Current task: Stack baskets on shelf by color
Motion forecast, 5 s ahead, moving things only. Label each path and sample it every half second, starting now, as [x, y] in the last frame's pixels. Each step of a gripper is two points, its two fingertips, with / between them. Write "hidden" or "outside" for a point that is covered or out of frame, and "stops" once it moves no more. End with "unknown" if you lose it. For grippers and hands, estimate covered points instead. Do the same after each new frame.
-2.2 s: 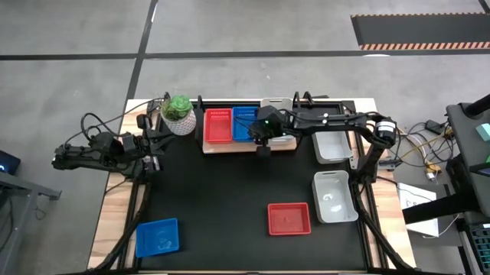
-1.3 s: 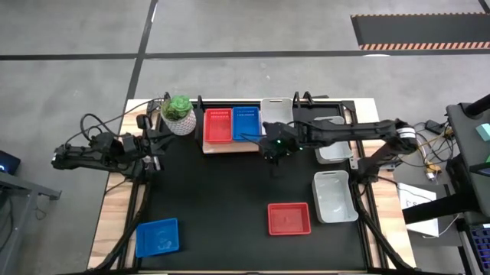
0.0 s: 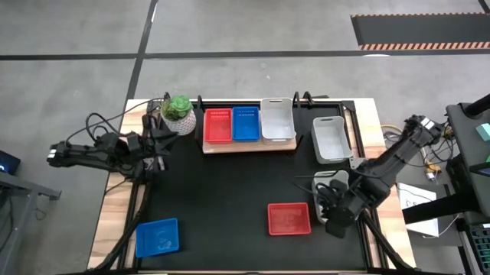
white plastic basket: [335, 196] [335, 196] [335, 197] [335, 197] [334, 193] [316, 191] [285, 174] [278, 134] [278, 108] stops
right gripper: [323, 207]/[332, 214] [330, 213]/[338, 220] [329, 215]/[336, 220] [329, 217]/[333, 221] [328, 215]/[332, 218] [318, 213]/[321, 216] [294, 198]/[296, 201] [280, 157]/[283, 160] [274, 129]/[276, 132] stops

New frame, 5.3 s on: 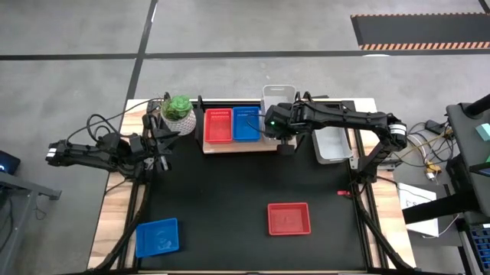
left gripper: [181, 133]/[178, 136] [181, 133]/[178, 136] [181, 133]/[178, 136] [181, 133]/[178, 136] [181, 133]/[178, 136] [181, 133]/[178, 136] [187, 136]/[185, 139] [198, 140]/[197, 143] [209, 144]/[208, 148] [220, 159]/[219, 164] [231, 177]/[229, 183]
right gripper: [273, 128]/[276, 131] [273, 129]/[276, 132] [273, 131]/[276, 133] [272, 132]/[275, 134] [269, 130]/[275, 134] [267, 129]/[274, 133] [271, 130]/[277, 138] [280, 134]/[283, 146] [288, 137]/[288, 154] [287, 144]/[287, 156] [283, 152]/[285, 155]

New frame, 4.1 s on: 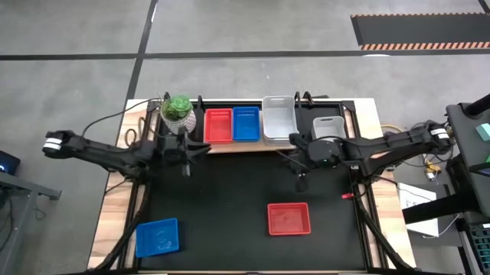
blue plastic basket: [157, 237] [157, 237] [157, 237] [157, 237] [157, 237] [157, 237] [157, 237] [157, 236] [175, 231] [202, 199] [216, 171]
left gripper: [211, 145]/[211, 149] [222, 163]/[221, 168] [225, 183]/[222, 189] [194, 214]/[186, 220] [177, 231]/[166, 238] [174, 231]/[165, 236] [172, 230]/[165, 235] [170, 231]/[167, 233] [185, 226]/[182, 228] [209, 200]/[207, 202] [224, 174]/[221, 176]
right gripper: [290, 137]/[289, 156] [286, 146]/[287, 155] [283, 152]/[285, 155] [283, 153]/[284, 156] [283, 153]/[284, 156] [283, 153]/[284, 156] [283, 153]/[284, 156] [283, 154]/[285, 157] [284, 154]/[285, 157] [286, 154]/[288, 157] [289, 154]/[291, 157]

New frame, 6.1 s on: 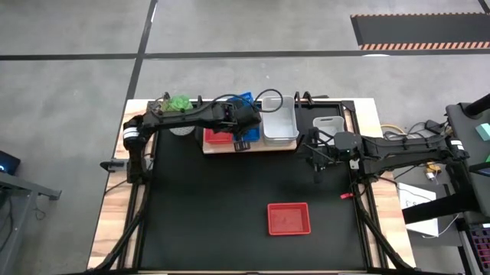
blue plastic basket: [240, 112] [240, 114] [242, 115] [243, 116] [245, 119] stops
left gripper: [250, 119]/[247, 121] [250, 121]/[247, 122] [251, 121]/[248, 123] [252, 122]/[249, 124] [254, 123]/[251, 125] [255, 124]/[251, 126] [256, 125]/[250, 127] [257, 126]/[248, 128] [257, 154]/[248, 157] [247, 167]/[240, 171] [236, 162]/[232, 168]
right gripper: [296, 153]/[297, 156] [296, 153]/[297, 156] [296, 153]/[297, 156] [296, 153]/[297, 156] [296, 153]/[297, 156] [296, 153]/[297, 156] [296, 153]/[297, 156] [296, 153]/[297, 156] [296, 154]/[297, 157] [295, 159]/[296, 170] [296, 158]/[290, 189]

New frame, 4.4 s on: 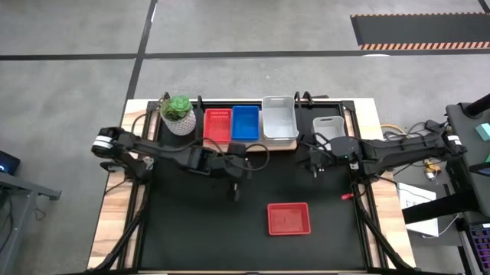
red plastic basket: [289, 218] [289, 218] [289, 218] [289, 218] [286, 215] [283, 209] [276, 201] [268, 192] [266, 189] stops
left gripper: [250, 168]/[242, 172] [238, 163]/[234, 169] [235, 162]/[232, 168] [235, 157]/[232, 161] [234, 153]/[232, 156] [234, 153]/[231, 156] [234, 153]/[231, 156] [234, 153]/[232, 156] [234, 153]/[232, 156] [247, 165]/[243, 170] [264, 180]/[258, 187]
right gripper: [295, 159]/[297, 167] [296, 158]/[291, 186] [284, 174]/[285, 198] [273, 192]/[279, 208] [269, 198]/[276, 208] [269, 196]/[273, 201] [268, 190]/[271, 193] [265, 181]/[268, 183] [268, 178]/[276, 184] [277, 175]/[284, 181] [287, 171]/[292, 177]

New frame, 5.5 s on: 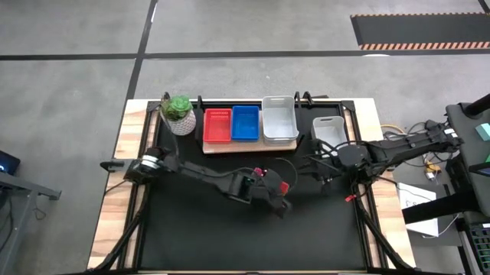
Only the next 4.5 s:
red plastic basket: [266, 189] [266, 189] [266, 189] [266, 188] [265, 185] [261, 178] [244, 153] [224, 124] [219, 118] [218, 118]
left gripper: [280, 194]/[272, 203] [279, 193]/[271, 203] [276, 194]/[270, 201] [275, 195]/[271, 200] [274, 194]/[271, 197] [267, 189]/[265, 192] [245, 170]/[243, 173] [221, 138]/[219, 141] [216, 131]/[214, 134] [216, 131]/[214, 134]

